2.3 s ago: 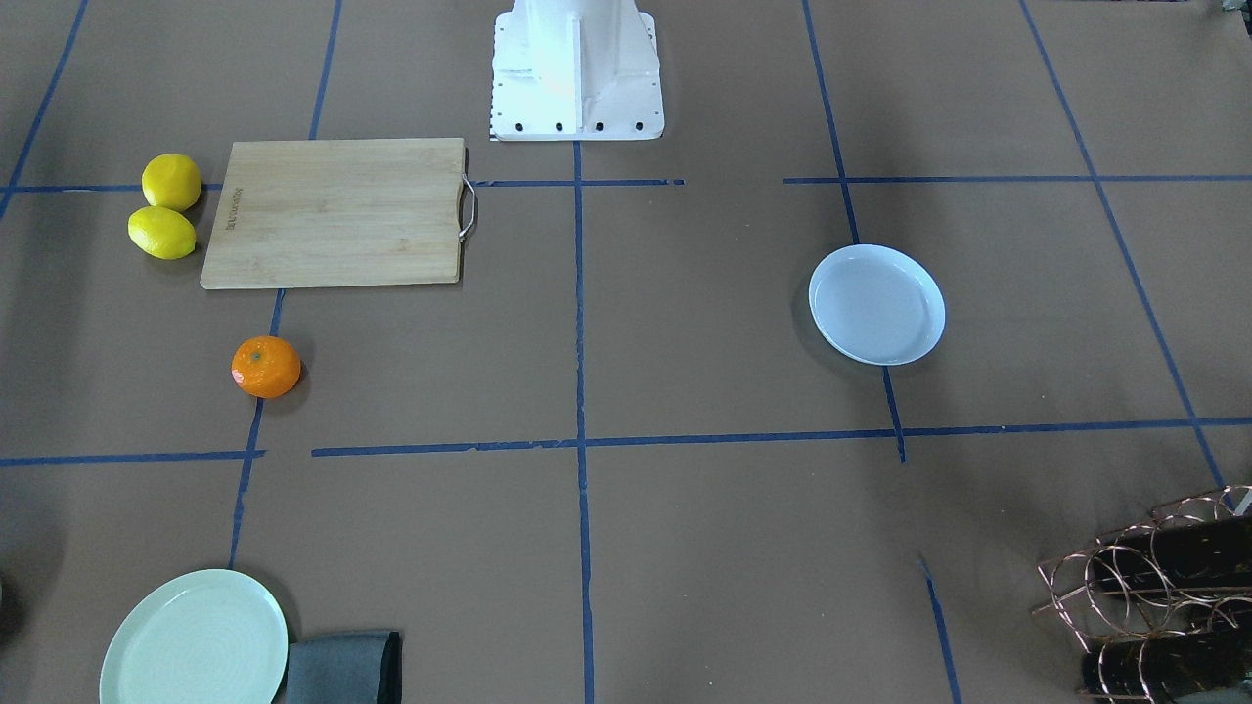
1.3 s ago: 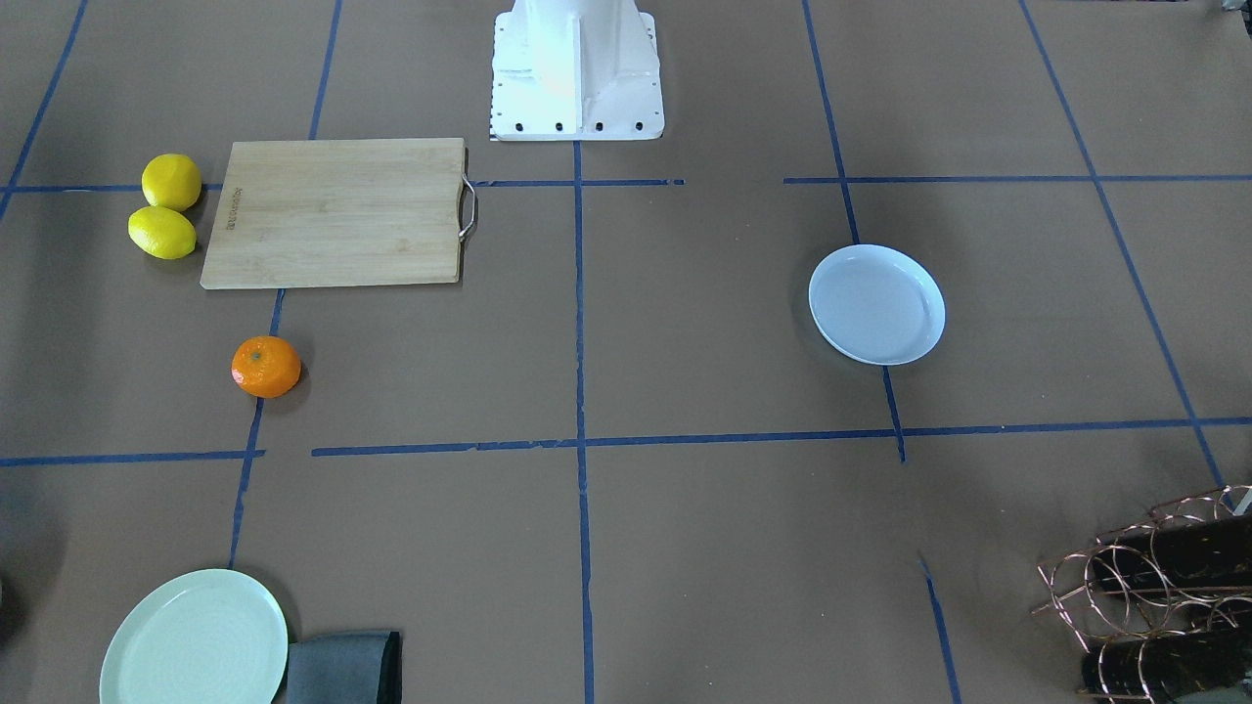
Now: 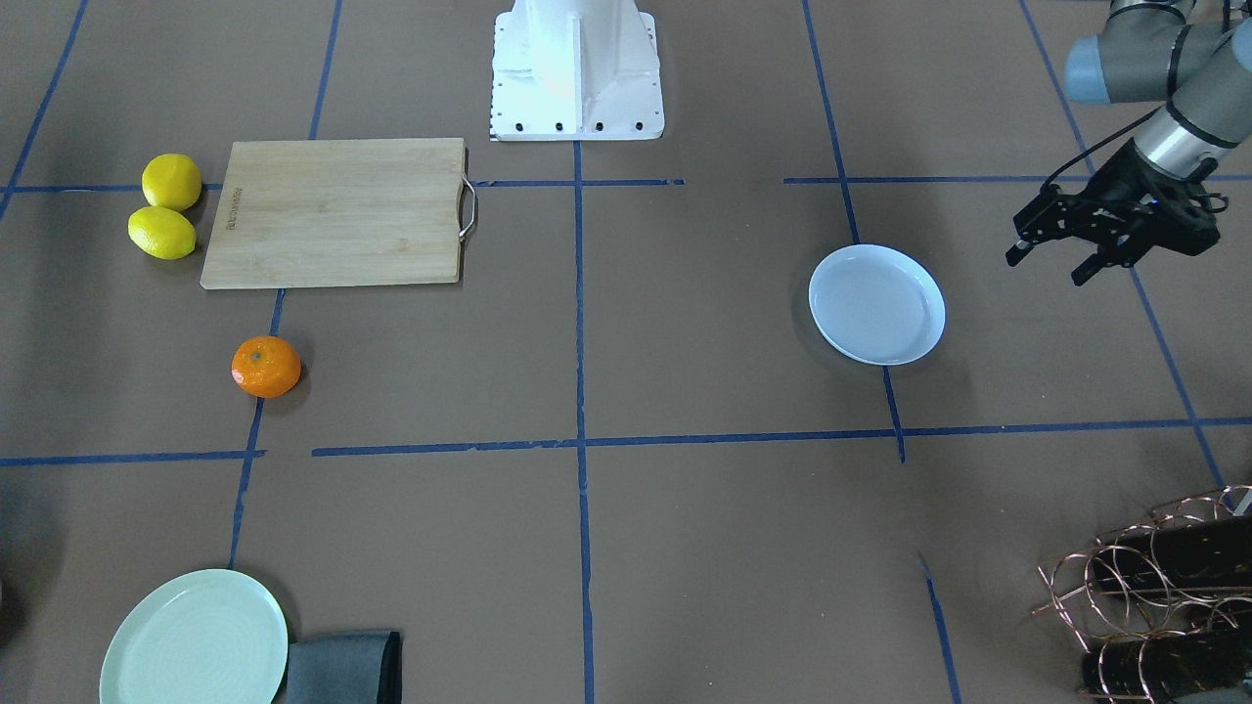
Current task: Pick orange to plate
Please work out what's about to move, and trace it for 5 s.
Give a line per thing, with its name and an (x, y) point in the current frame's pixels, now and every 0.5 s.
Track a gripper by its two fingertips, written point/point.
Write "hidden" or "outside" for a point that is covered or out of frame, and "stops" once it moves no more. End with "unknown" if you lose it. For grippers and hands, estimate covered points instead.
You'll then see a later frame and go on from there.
pale blue plate: (876, 305) (876, 305) (876, 305) (861, 303) (818, 310) (689, 356) (611, 383) (599, 387) (587, 390) stops
robot's left gripper: (1074, 283)/(1012, 264) (970, 281)/(925, 277) (941, 305)/(910, 304) (920, 309)/(918, 309) (883, 305)/(881, 305) (761, 354)/(759, 354) (662, 377)/(659, 377) (668, 375)/(636, 376) (765, 357)/(696, 346) (1008, 368)/(929, 338) outside/(1185, 304)

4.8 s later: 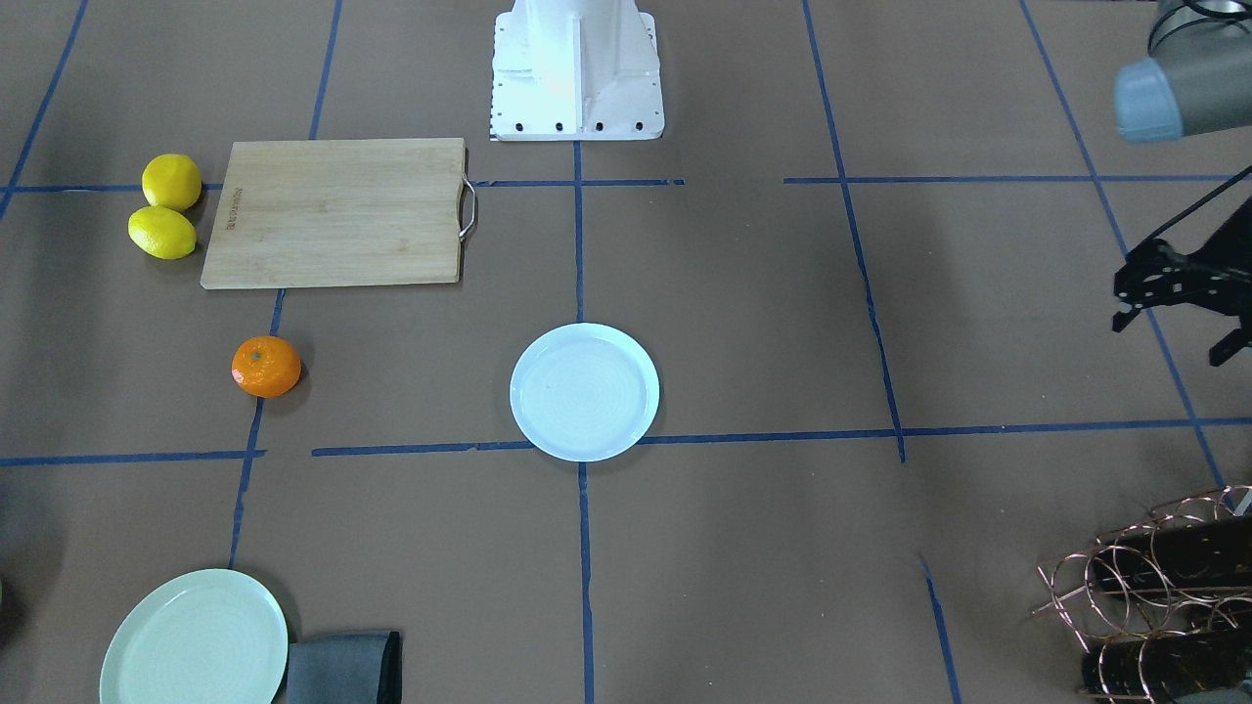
orange: (266, 366) (266, 366) (266, 366) (266, 366) (266, 366) (266, 366) (266, 366) (269, 366) (281, 369) (379, 372) (496, 376)
robot's left gripper: (1207, 358)/(1118, 327) outside outside outside stops
robot's right gripper: outside outside outside outside (169, 360)/(82, 379) (276, 358)/(198, 375) (294, 355)/(218, 372) (298, 362)/(224, 377) (312, 373)/(253, 386) (411, 375)/(352, 385) (572, 384)/(515, 387)

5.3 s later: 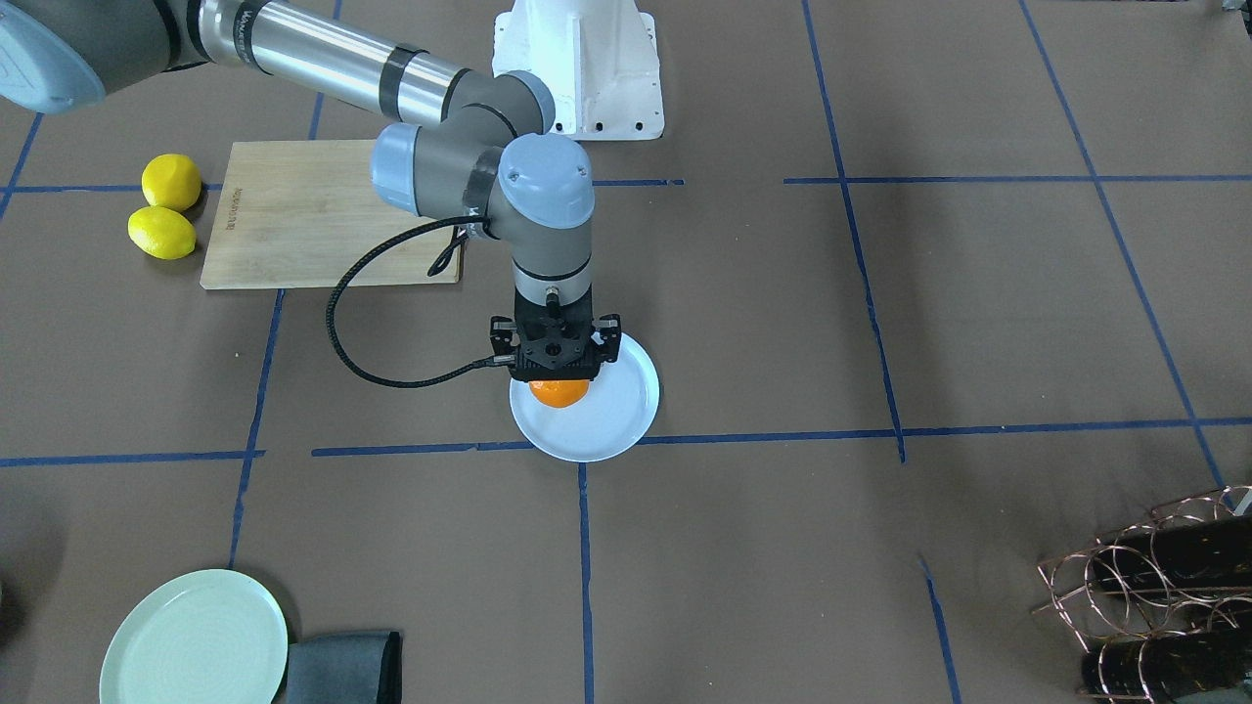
robot's right gripper: (597, 380)/(541, 382) (600, 384)/(544, 385) (610, 390)/(553, 389) (621, 390)/(551, 387) (606, 395)/(531, 394) (401, 400)/(311, 418) (54, 395)/outside outside outside outside outside

